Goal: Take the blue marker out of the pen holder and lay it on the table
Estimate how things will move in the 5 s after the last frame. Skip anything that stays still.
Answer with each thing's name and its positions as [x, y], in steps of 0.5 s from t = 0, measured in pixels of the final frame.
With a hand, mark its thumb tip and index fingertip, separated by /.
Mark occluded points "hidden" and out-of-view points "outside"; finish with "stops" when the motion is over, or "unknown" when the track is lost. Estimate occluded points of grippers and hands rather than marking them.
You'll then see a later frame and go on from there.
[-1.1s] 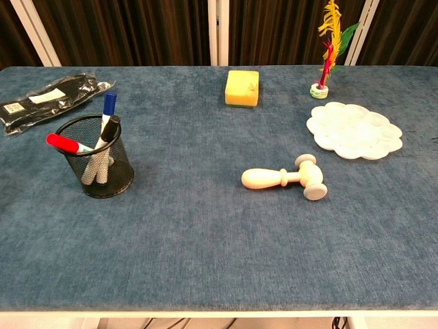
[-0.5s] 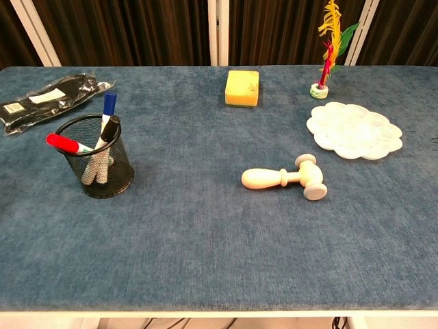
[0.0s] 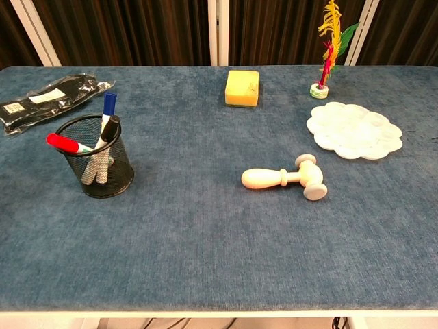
white marker with blue cap: [106, 139] [106, 139] [106, 139] [106, 139] [106, 139] [106, 139] [106, 139] [106, 139] [106, 138] [106, 123] [90, 55]
five-fingered robot hand: outside outside [89, 84]/[132, 47] [107, 87]/[137, 77] [97, 105]/[128, 93] [102, 109]/[124, 100] [103, 109]/[119, 101] [103, 110]/[116, 102] [103, 108]/[114, 100] [99, 91]/[110, 84] outside

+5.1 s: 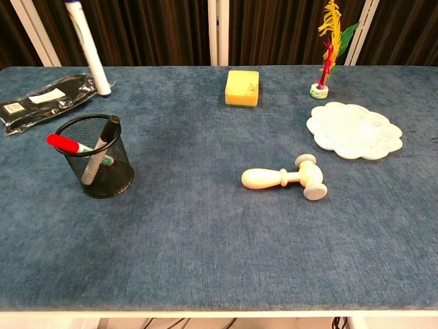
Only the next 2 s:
white marker with blue cap: [86, 38] [38, 63] [31, 111] [89, 136] [89, 136]
five-fingered robot hand: outside [17, 30]/[27, 19] [19, 86]/[31, 76] [56, 90]/[89, 39] outside

